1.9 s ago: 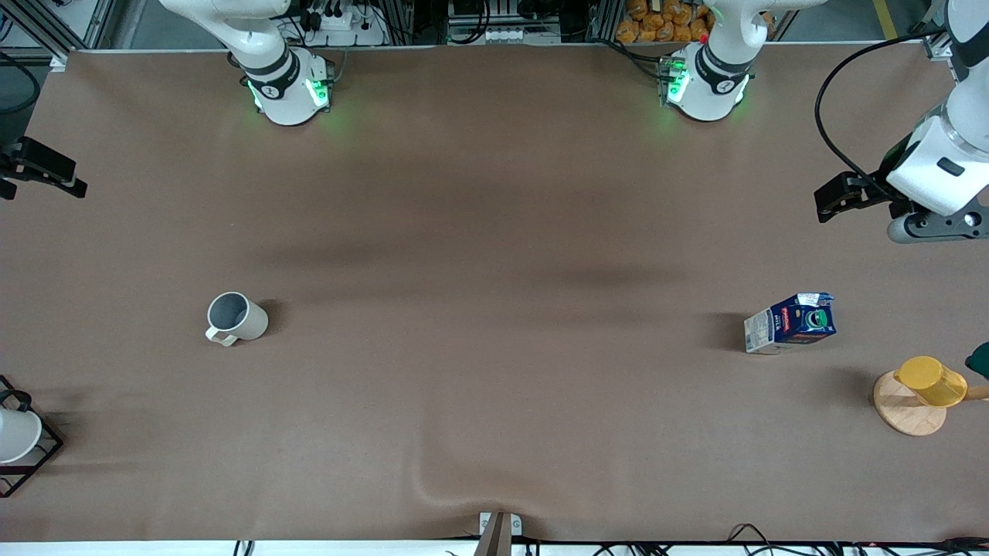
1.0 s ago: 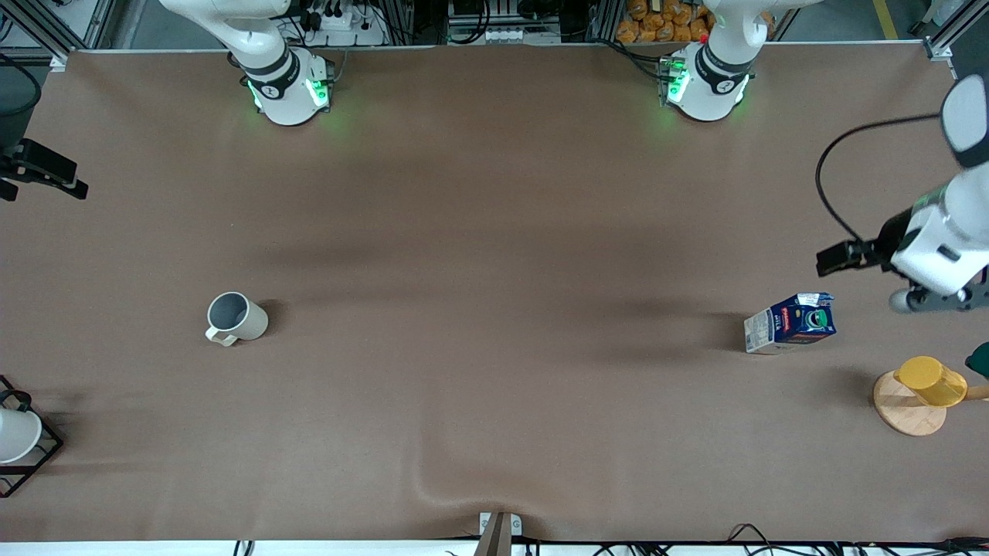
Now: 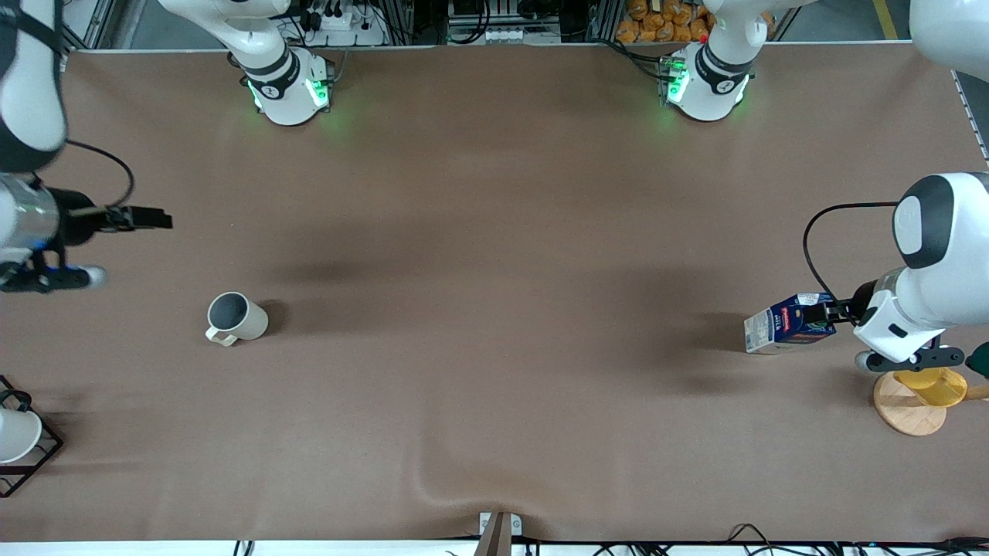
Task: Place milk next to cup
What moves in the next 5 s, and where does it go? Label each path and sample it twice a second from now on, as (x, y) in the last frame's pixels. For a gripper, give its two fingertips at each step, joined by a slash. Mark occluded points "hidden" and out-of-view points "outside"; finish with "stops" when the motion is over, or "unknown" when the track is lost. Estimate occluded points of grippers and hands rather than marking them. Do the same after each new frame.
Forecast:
white mug: (236, 318) (236, 318) (236, 318) (236, 318) (236, 318) (270, 325) (321, 327) (381, 322) (441, 317) (458, 315) (466, 311)
blue and white milk carton: (790, 323) (790, 323) (790, 323) (790, 323) (790, 323) (790, 323) (786, 323) (780, 323) (773, 323) (741, 318) (686, 306)
robot's left gripper: (810, 319)/(862, 313) (807, 319)/(857, 313) (802, 319)/(852, 313) (797, 318)/(846, 312) (794, 317)/(842, 312) (794, 315)/(836, 311) (798, 315)/(826, 311) (799, 315)/(824, 312) (791, 316)/(818, 314) (751, 304)/(778, 304) (690, 290)/(717, 287)
robot's right gripper: (119, 226)/(170, 222) (177, 283)/(218, 282) (220, 306)/(262, 302) (229, 304)/(268, 302) (240, 307)/(251, 306) (255, 311)/(257, 311) (346, 304)/(348, 303) (436, 274)/(438, 273) (460, 286)/(461, 284) (454, 298)/(471, 274) (421, 311)/(452, 278)

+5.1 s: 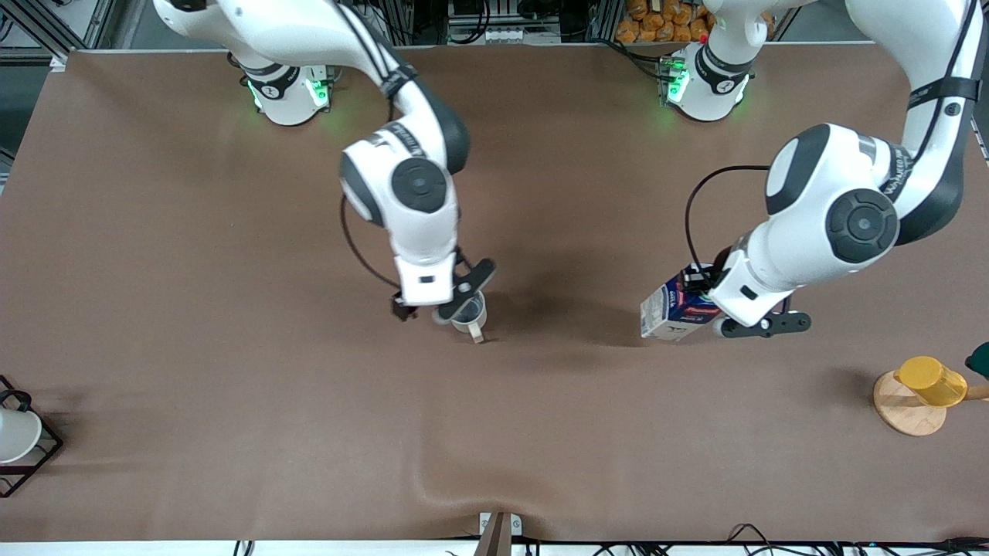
blue and white milk carton: (680, 304) (604, 275) (532, 250) (499, 243) (487, 246) (479, 251) (478, 253) (476, 255) stops
robot's left gripper: (686, 288)/(712, 286) (611, 255)/(638, 254) (520, 220)/(545, 216) (481, 217)/(504, 210) (469, 219)/(492, 213) (464, 224)/(490, 219) (463, 235)/(493, 231) (463, 242)/(490, 238) (461, 244)/(489, 241) (462, 248)/(491, 245) (452, 246)/(497, 241)
robot's right gripper: (411, 314)/(443, 281) (270, 332)/(318, 308) (171, 309)/(224, 294) (97, 262)/(152, 254) (49, 224)/(107, 218) (46, 199)/(104, 197) (43, 196)/(102, 195) (34, 198)/(96, 197) (34, 199)/(96, 199) (33, 204)/(95, 204) (28, 208)/(93, 206)

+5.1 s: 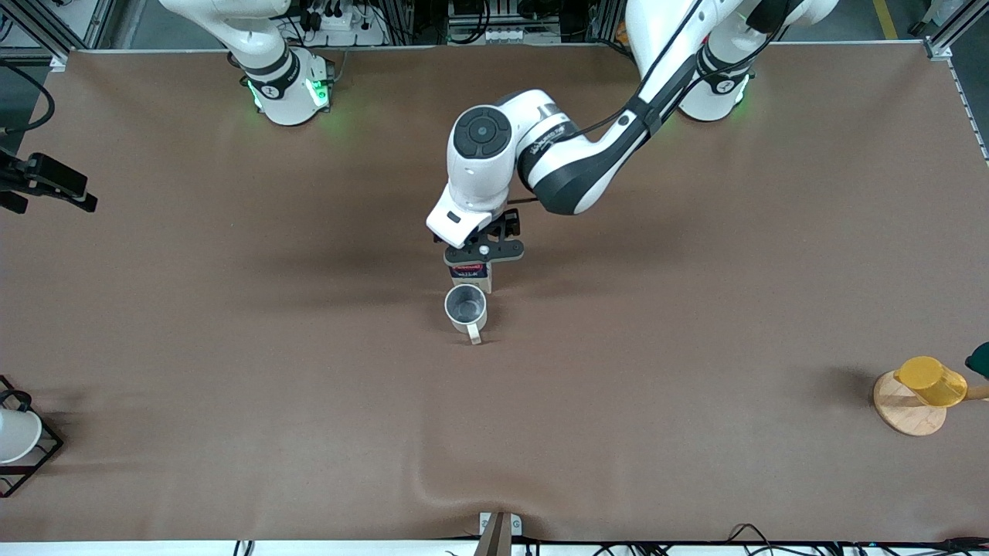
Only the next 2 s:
robot's left gripper: (452, 244)/(497, 239) (548, 252)/(599, 235) (712, 266)/(767, 244) (768, 246)/(829, 233) (812, 220)/(877, 211)

